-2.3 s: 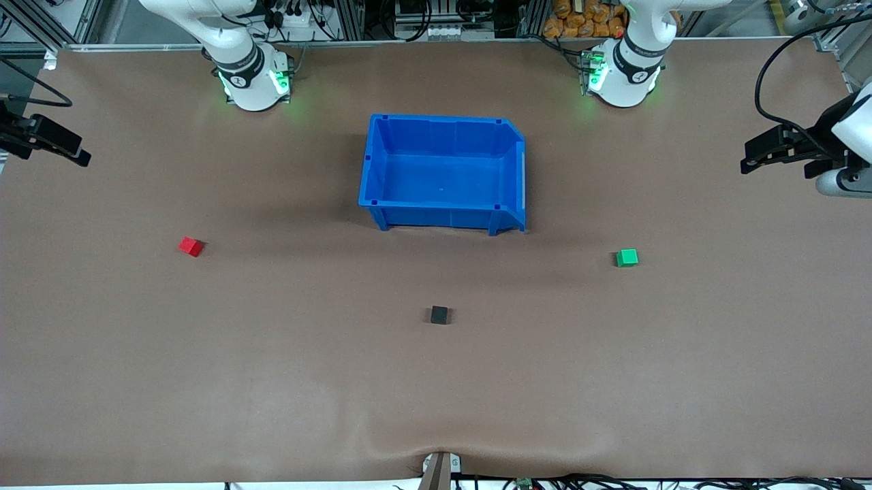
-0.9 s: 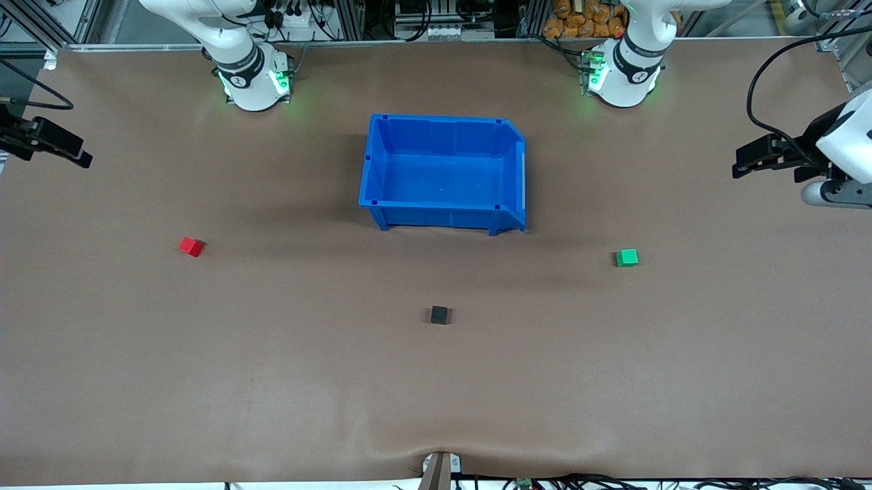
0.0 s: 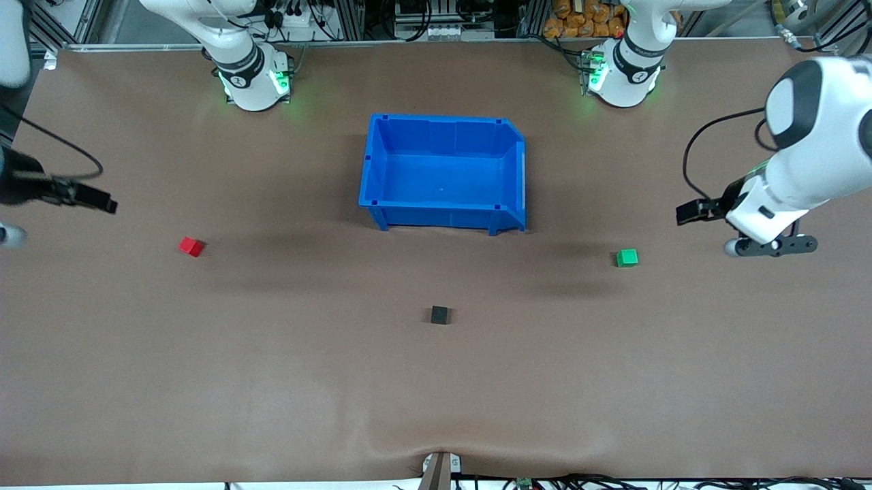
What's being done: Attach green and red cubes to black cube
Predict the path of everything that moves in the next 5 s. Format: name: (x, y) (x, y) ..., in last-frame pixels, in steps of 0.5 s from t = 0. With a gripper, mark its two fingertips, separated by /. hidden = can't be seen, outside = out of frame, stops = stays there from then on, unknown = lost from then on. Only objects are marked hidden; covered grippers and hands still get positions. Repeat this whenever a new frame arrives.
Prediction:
red cube: (192, 246) (192, 246) (192, 246) (192, 246) (207, 252) (228, 261) (275, 275) (341, 293) (399, 309) (418, 312) (426, 309)
green cube: (627, 257) (627, 257) (627, 257) (627, 257) hidden hidden hidden hidden (599, 281) (557, 298) (515, 302)
robot's left gripper: (682, 225)/(728, 222) (662, 245)/(701, 240) (637, 257)/(673, 253) (614, 263)/(649, 260) (609, 263)/(643, 260) (609, 265)/(642, 263) (618, 266)/(632, 265) (628, 283)/(640, 276) (599, 289)/(604, 275) (564, 313)/(563, 297) (512, 309)/(509, 293)
robot's right gripper: (62, 202)/(112, 209) (109, 245)/(149, 254) (129, 246)/(163, 259) (161, 246)/(189, 259) (175, 242)/(193, 250) (192, 247)/(204, 256) (289, 279)/(295, 293) (362, 297)/(363, 312) (398, 301)/(396, 316) (416, 308)/(414, 323) (428, 300)/(425, 316)

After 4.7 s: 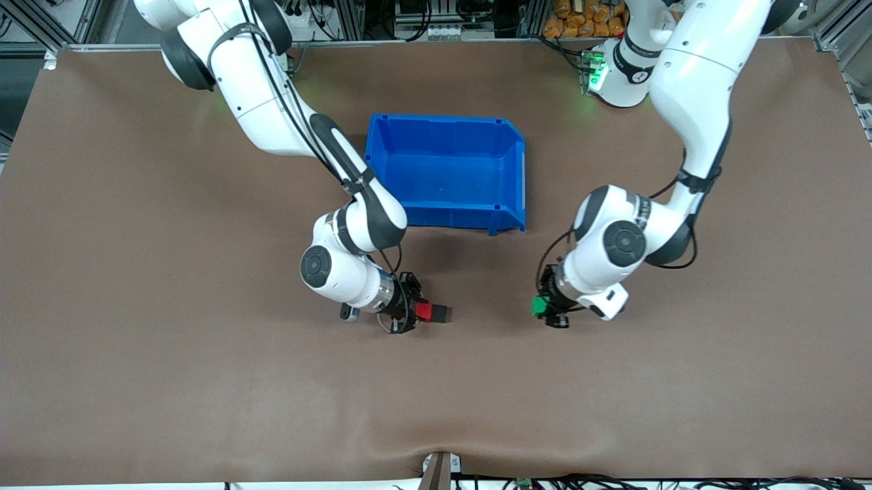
green cube: (540, 305) (500, 301) (487, 305) (476, 307) (466, 309) stops
robot's left gripper: (542, 314)/(540, 298) (504, 308)/(501, 293) (492, 311)/(489, 295) (477, 312)/(474, 298) (469, 315)/(468, 300) (463, 316)/(463, 302) (460, 323)/(464, 295) (482, 335)/(490, 300) (556, 332)/(576, 296) (637, 301)/(667, 270) (670, 259)/(712, 238)
robot's right gripper: (423, 304)/(420, 319) (428, 296)/(426, 317) (410, 290)/(408, 327) (347, 291)/(354, 329) (253, 280)/(271, 317) (147, 269)/(177, 296) (46, 200)/(94, 213) (41, 173)/(92, 177) (2, 162)/(62, 168) (12, 158)/(73, 158) (12, 157)/(73, 155)

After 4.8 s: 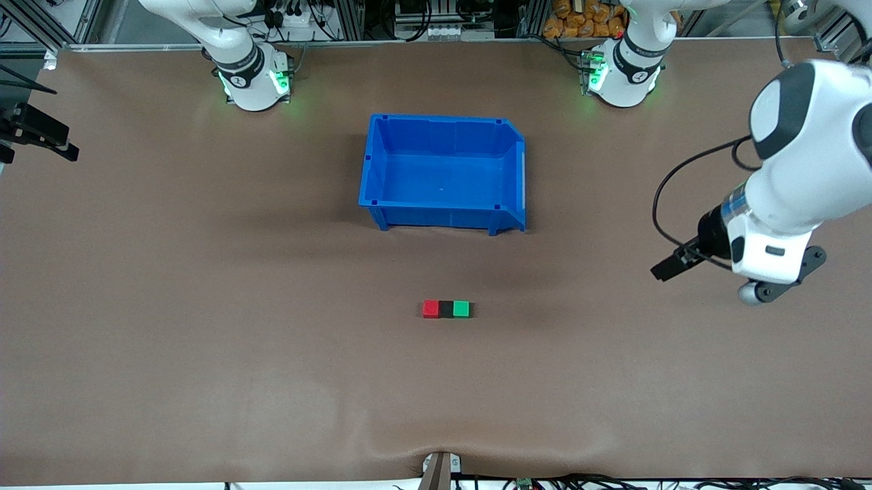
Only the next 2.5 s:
robot's left gripper: (662, 275)/(699, 249) (707, 231)/(756, 218) (729, 171)/(785, 171) (738, 155)/(797, 156) (741, 160)/(800, 162) (747, 161)/(809, 166)

